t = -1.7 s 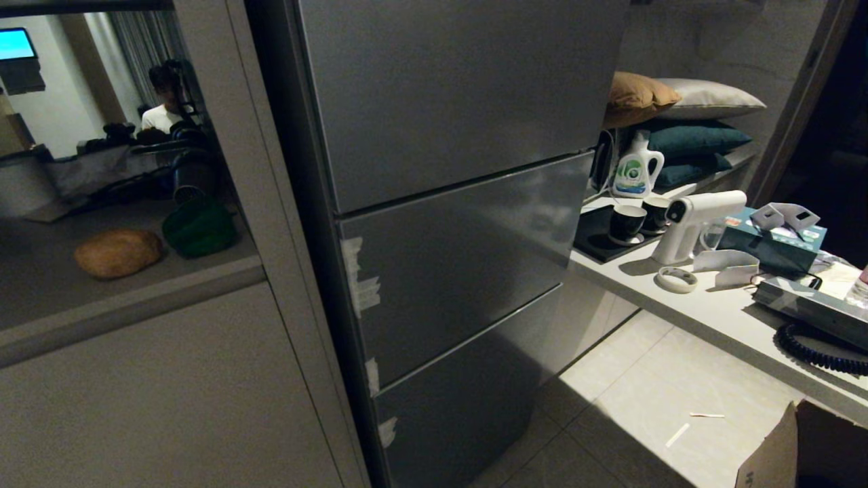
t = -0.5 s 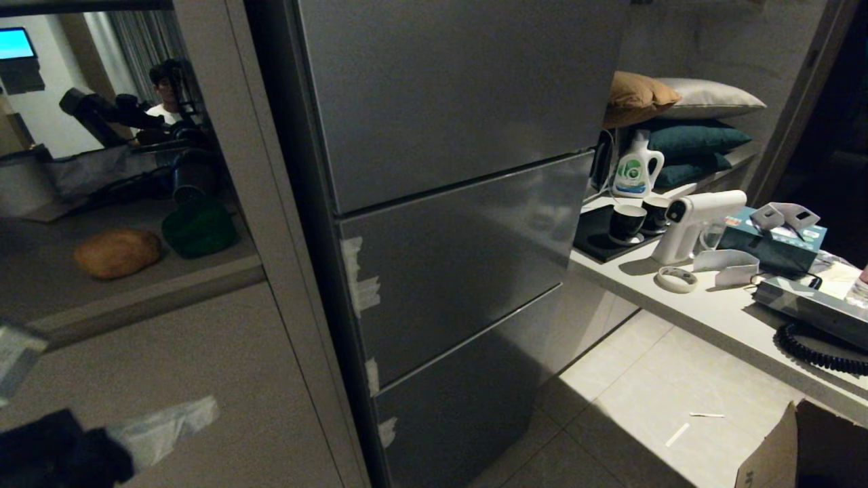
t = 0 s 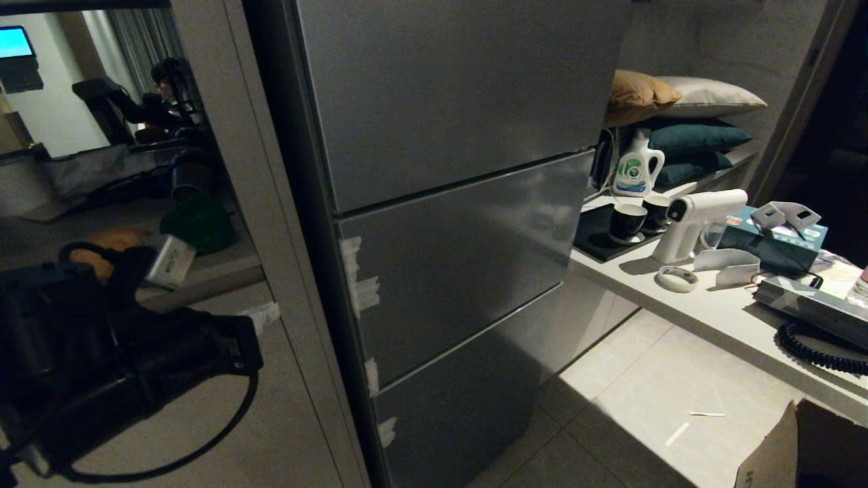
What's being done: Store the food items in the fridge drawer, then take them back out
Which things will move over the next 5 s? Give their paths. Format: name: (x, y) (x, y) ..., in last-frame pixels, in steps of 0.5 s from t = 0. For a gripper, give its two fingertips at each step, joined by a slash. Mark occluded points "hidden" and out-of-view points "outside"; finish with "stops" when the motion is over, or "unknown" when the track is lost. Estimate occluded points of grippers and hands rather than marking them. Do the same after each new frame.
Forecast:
grey middle fridge door: (475, 260) (475, 260) (475, 260) (475, 260) (475, 260) (475, 260) (475, 260) (485, 268) (512, 284) (621, 301) (688, 288)
robot's left gripper: (267, 301)/(270, 302) (299, 295)/(301, 295) (317, 275)/(319, 275) (325, 270)/(327, 270) (333, 255)/(335, 255) (327, 250)/(329, 250) (338, 251)/(340, 251) (370, 269)/(372, 269) (415, 306)/(417, 306) (394, 346)/(397, 347) (314, 328)/(316, 329)

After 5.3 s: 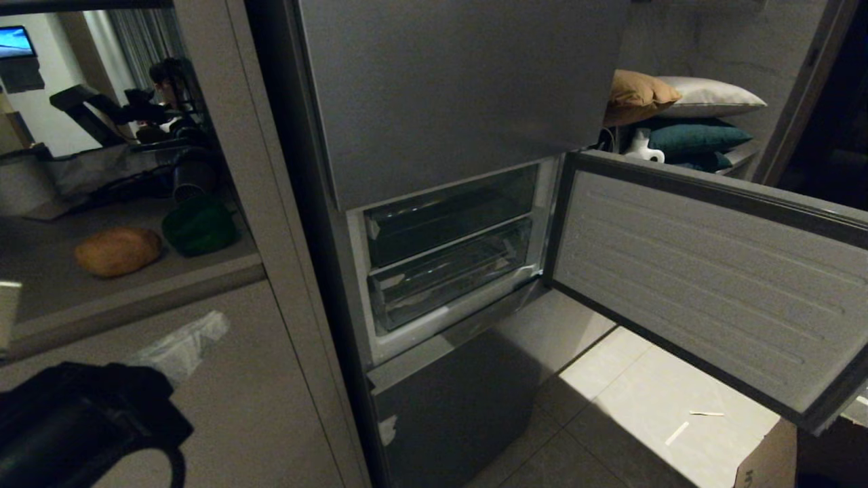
grey middle fridge door: (708, 270) (709, 271) (705, 278) (704, 278) (709, 267) (713, 245) (758, 246) (806, 249) (848, 251) hidden hidden
clear plastic fridge drawer: (452, 274) (452, 274) (452, 274) (452, 273) (452, 263) (452, 245) (511, 245) (575, 246) (636, 248) (678, 258) (720, 267)
robot's left gripper: (209, 304)/(211, 304) (33, 361)/(37, 360) (82, 484)/(86, 485) outside outside outside outside outside stops

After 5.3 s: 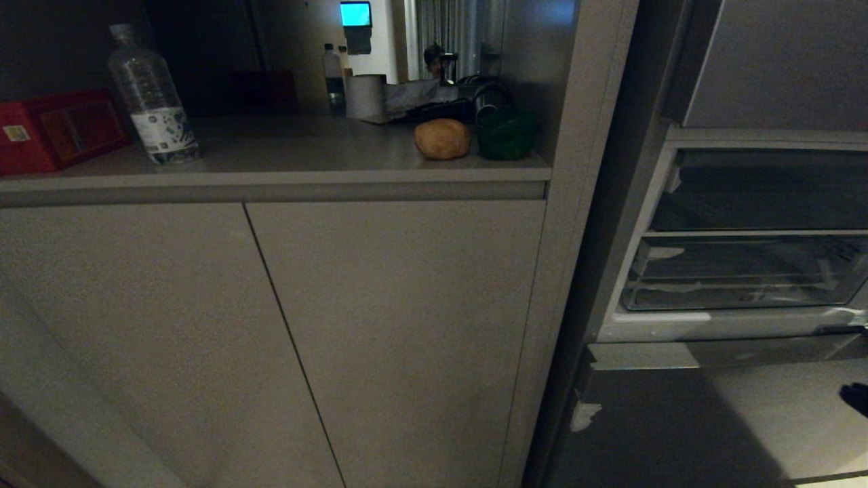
robot's right gripper: (847, 391)/(857, 390) (685, 316)/(723, 315) (663, 302)/(714, 301) (657, 288)/(715, 289) (649, 284)/(707, 286) (638, 285)/(694, 287) (632, 284)/(687, 286) (634, 277)/(690, 279) (641, 276)/(699, 278) (642, 272)/(700, 274) (644, 269)/(704, 272)

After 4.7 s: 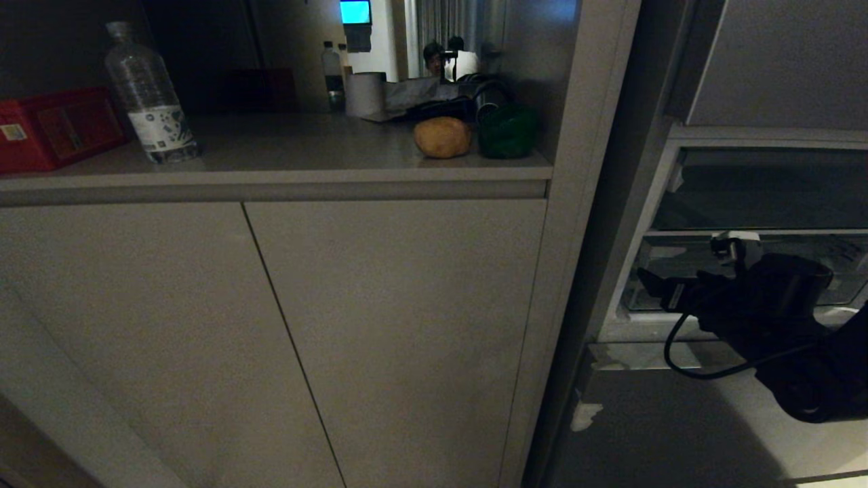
clear plastic fridge drawer: (747, 274) (747, 274) (747, 274) (747, 274) (747, 274) (747, 274) (747, 274) (753, 280) (766, 298) (779, 319) (779, 319)
robot's right gripper: (642, 270)/(700, 273) (645, 269)/(705, 273) (651, 268)/(712, 272) (643, 266)/(706, 266) (637, 270)/(697, 270) (634, 271)/(687, 270) (649, 271)/(656, 271) (654, 277)/(655, 277) (689, 315)/(690, 315) (722, 347)/(750, 346) (751, 364)/(815, 361)

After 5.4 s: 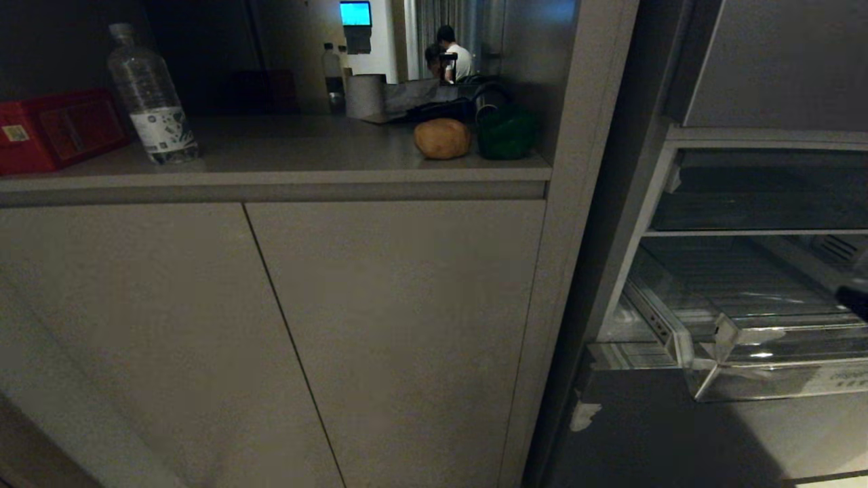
clear plastic fridge drawer: (779, 320) (779, 320) (779, 321) (781, 323) (791, 342) (796, 349) stops
robot's right gripper: (842, 292)/outside (789, 278)/(791, 278) (730, 283)/(731, 284) (733, 302)/(735, 302) (757, 330)/(759, 330) (793, 353)/(795, 353) (814, 353)/(816, 354) (826, 349)/(828, 349) (823, 304)/(825, 304) (732, 239)/(733, 239) (613, 256)/(614, 256)

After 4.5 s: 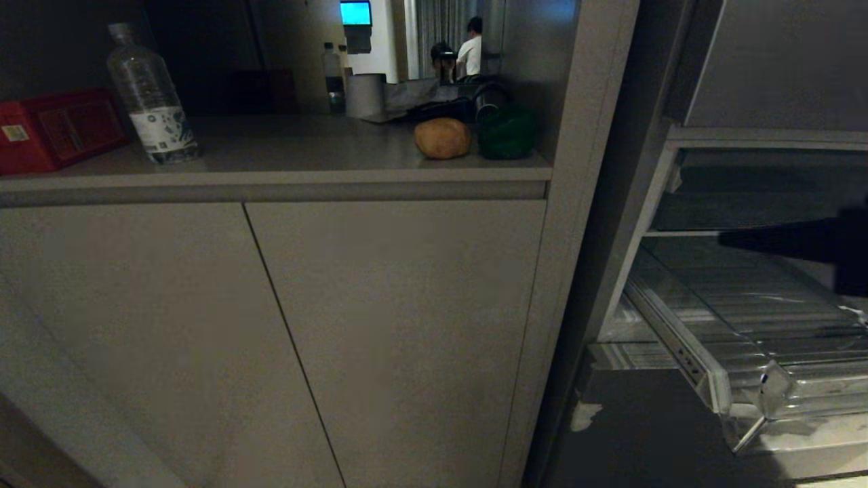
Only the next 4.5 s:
clear plastic fridge drawer: (796, 350) (795, 351) (785, 364) (771, 385) (767, 390) (763, 395) stops
robot's right gripper: (719, 237)/(720, 237) (613, 257)/(614, 256) (616, 249)/(617, 249) (619, 265)/(620, 265) (618, 293)/(619, 293) (622, 291)/(623, 290) (624, 292)/(655, 284) (614, 298)/(670, 284) (598, 279)/(661, 265) (507, 244)/(575, 231)

